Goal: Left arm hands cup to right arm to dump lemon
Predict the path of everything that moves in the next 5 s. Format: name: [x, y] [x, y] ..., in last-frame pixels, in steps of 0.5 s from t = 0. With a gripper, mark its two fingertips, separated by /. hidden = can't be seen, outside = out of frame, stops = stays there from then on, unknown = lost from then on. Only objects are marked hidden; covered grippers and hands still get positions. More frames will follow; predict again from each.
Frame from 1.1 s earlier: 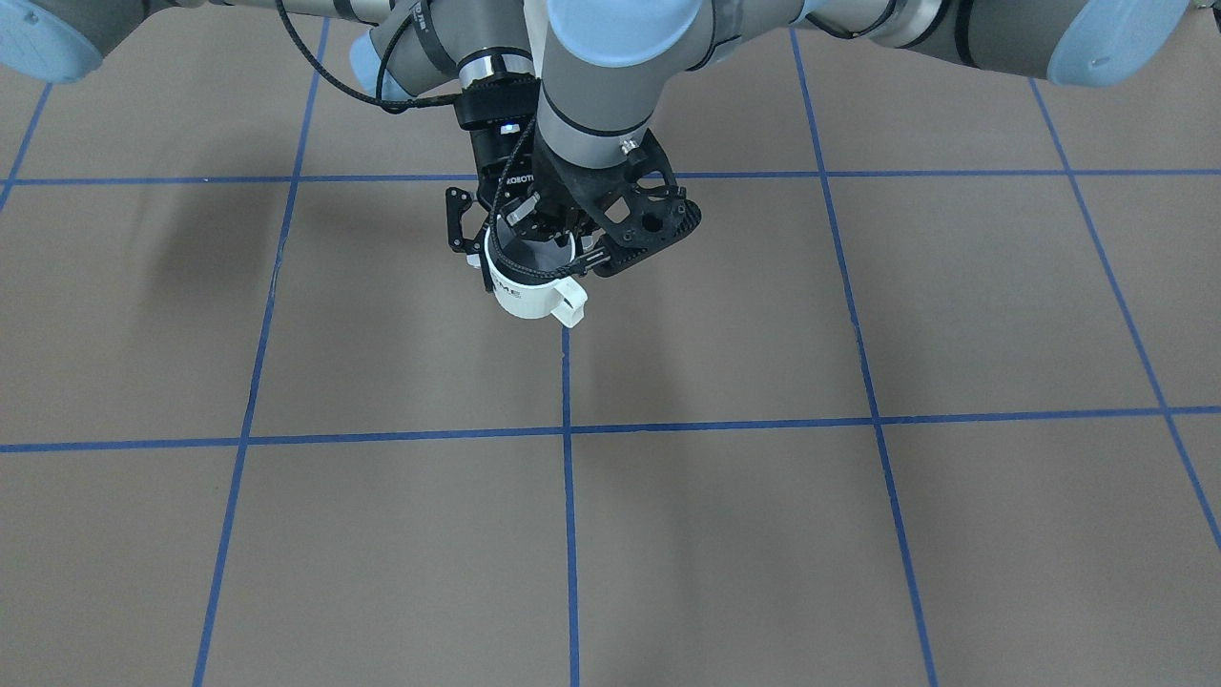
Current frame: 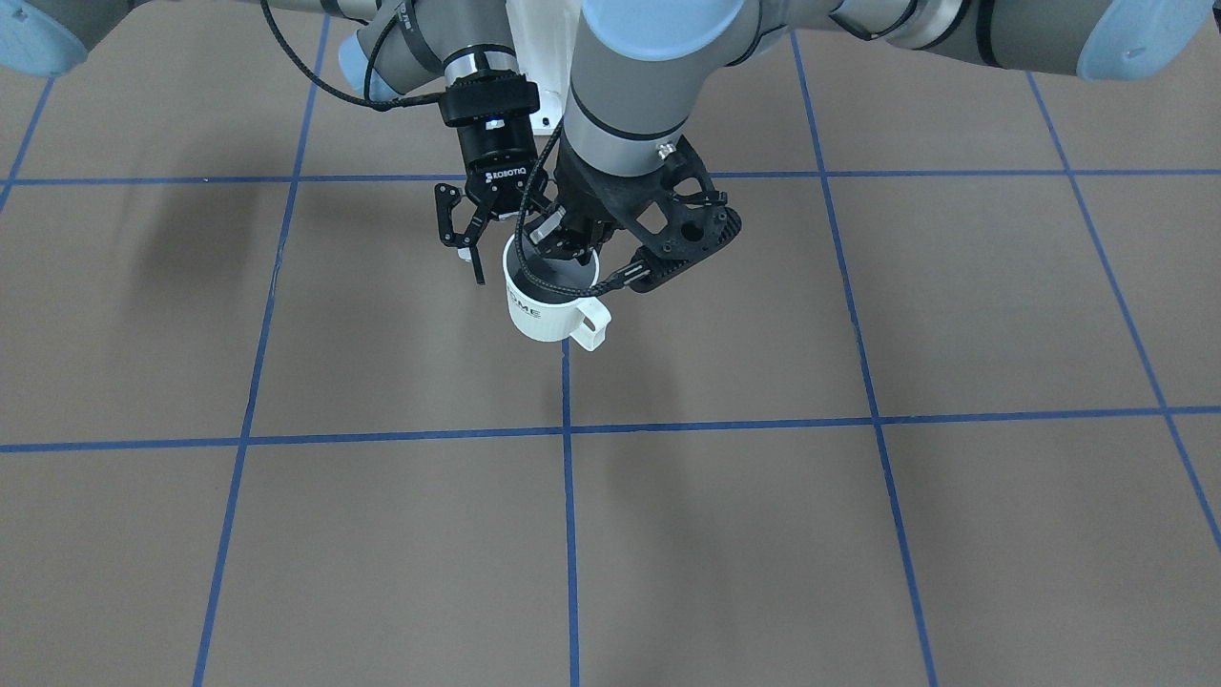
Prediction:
white mug: [553, 292] [676, 293] [799, 294] [909, 306] [988, 316] [1004, 314] [1021, 311] stops
robot's left gripper: [584, 254]/[582, 256] [650, 269]/[647, 270] [825, 266]/[822, 266] [962, 291]/[959, 291] [1037, 296]/[1034, 296] [1059, 296]/[1056, 296] [1058, 297]/[1055, 297] [1057, 297]/[1055, 297] [1070, 295]/[1042, 296] [1089, 267]/[1020, 266] [1173, 238]/[1099, 232]
robot's right gripper: [568, 268]/[486, 285] [563, 261]/[481, 279] [525, 296]/[443, 313] [438, 357]/[354, 376] [307, 373]/[218, 396] [153, 351]/[56, 381] [33, 304]/outside [6, 276]/outside outside outside outside

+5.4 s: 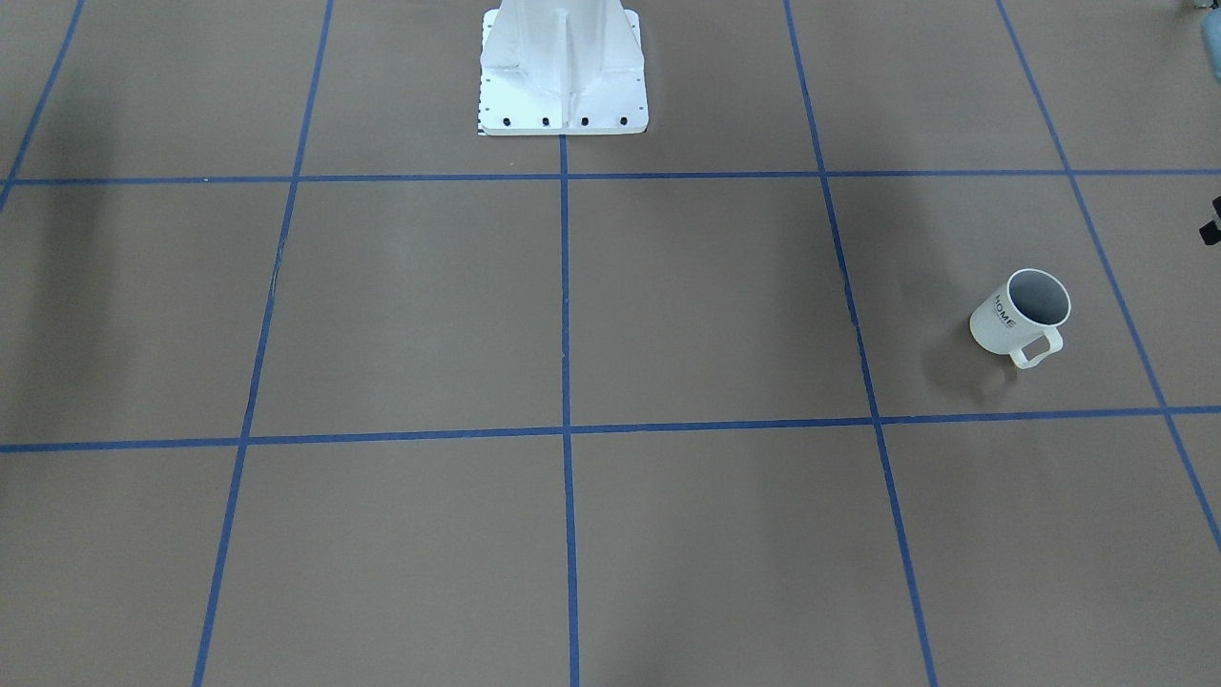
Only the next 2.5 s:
robot's left gripper: outside/[1203, 238] outside outside outside outside outside

